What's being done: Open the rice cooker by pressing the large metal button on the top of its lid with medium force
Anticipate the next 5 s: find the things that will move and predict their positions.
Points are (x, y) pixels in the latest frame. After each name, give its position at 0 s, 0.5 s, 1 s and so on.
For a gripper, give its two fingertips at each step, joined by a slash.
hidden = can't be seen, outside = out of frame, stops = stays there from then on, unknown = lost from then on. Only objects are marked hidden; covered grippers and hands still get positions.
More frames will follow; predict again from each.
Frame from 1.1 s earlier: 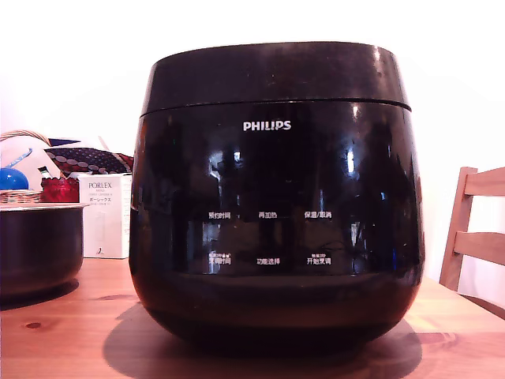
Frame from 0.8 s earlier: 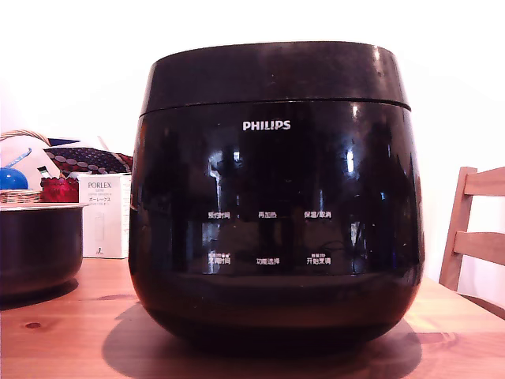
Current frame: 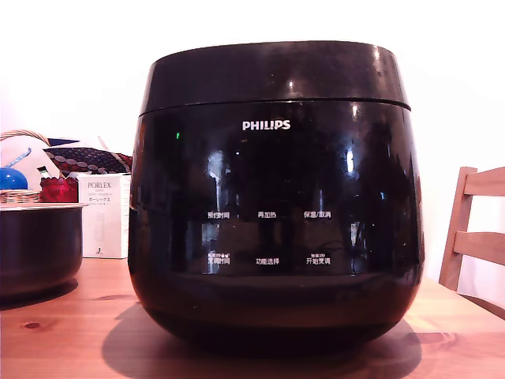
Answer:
black robot gripper: outside outside outside outside outside outside (283, 36)/(279, 39) (278, 47)/(274, 50) stops

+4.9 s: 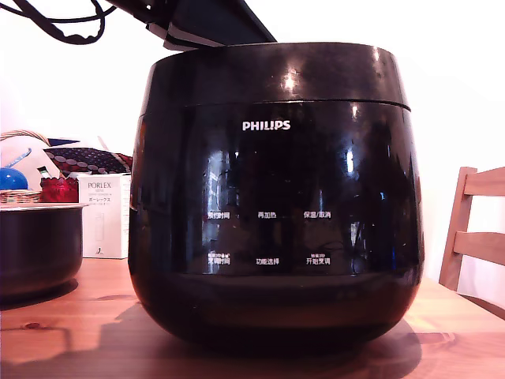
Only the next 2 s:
black rice cooker lid: (275, 75) (275, 76) (275, 75) (275, 64) (275, 45)
black robot gripper: (281, 50)/(277, 53) (272, 50)/(268, 54) (287, 47)/(283, 51) (260, 28)/(256, 32) outside

